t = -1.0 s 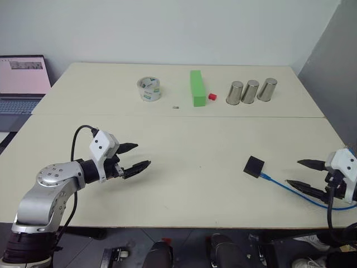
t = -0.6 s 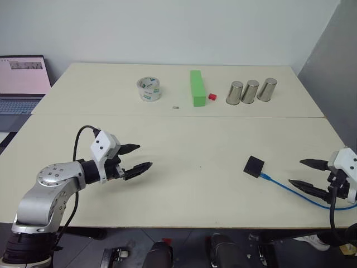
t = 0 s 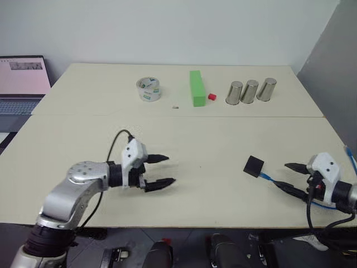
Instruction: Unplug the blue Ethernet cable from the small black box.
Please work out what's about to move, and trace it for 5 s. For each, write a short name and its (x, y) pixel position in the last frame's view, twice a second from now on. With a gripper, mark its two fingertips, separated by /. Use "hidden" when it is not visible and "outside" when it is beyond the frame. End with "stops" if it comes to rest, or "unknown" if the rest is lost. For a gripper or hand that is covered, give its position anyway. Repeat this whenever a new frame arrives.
small black box: (254, 167) (254, 167) (247, 165) (206, 151) (193, 148) (189, 147) (186, 155) (187, 159) (187, 161) stops
blue Ethernet cable: (328, 208) (328, 208) (324, 202) (287, 169) (273, 164) (268, 164) (265, 169) (265, 174) (263, 176) (263, 178) (264, 181)
left gripper: (170, 158)/(176, 180) (176, 155)/(182, 177) (173, 154)/(181, 170) (184, 157)/(189, 167) (190, 151)/(195, 158) (192, 152)/(194, 155) (190, 160)/(191, 163) (189, 163)/(190, 168) (189, 165)/(189, 170) stops
right gripper: (284, 165)/(273, 181) (269, 169)/(262, 180) (258, 170)/(257, 174) (218, 149)/(219, 154) (206, 146)/(207, 151) (204, 145)/(205, 153) (205, 150)/(207, 167) (201, 155)/(200, 169) (197, 159)/(195, 172) (198, 161)/(196, 171) (199, 165)/(198, 170)

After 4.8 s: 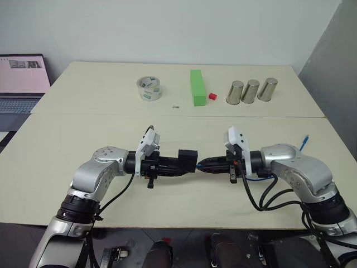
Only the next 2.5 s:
small black box: (187, 161) (189, 165) (178, 154) (162, 136) (137, 127) (125, 131)
blue Ethernet cable: (263, 179) (266, 184) (274, 175) (278, 173) stops
left gripper: (189, 165)/(190, 170) (190, 169)/(190, 174) (180, 158)/(180, 162) (164, 140)/(166, 143) (136, 128)/(141, 131) (117, 135)/(133, 138)
right gripper: (198, 163)/(197, 168) (201, 167)/(201, 172) (221, 134)/(221, 137) (234, 123)/(226, 132) (211, 130)/(203, 148) (206, 137)/(199, 155)

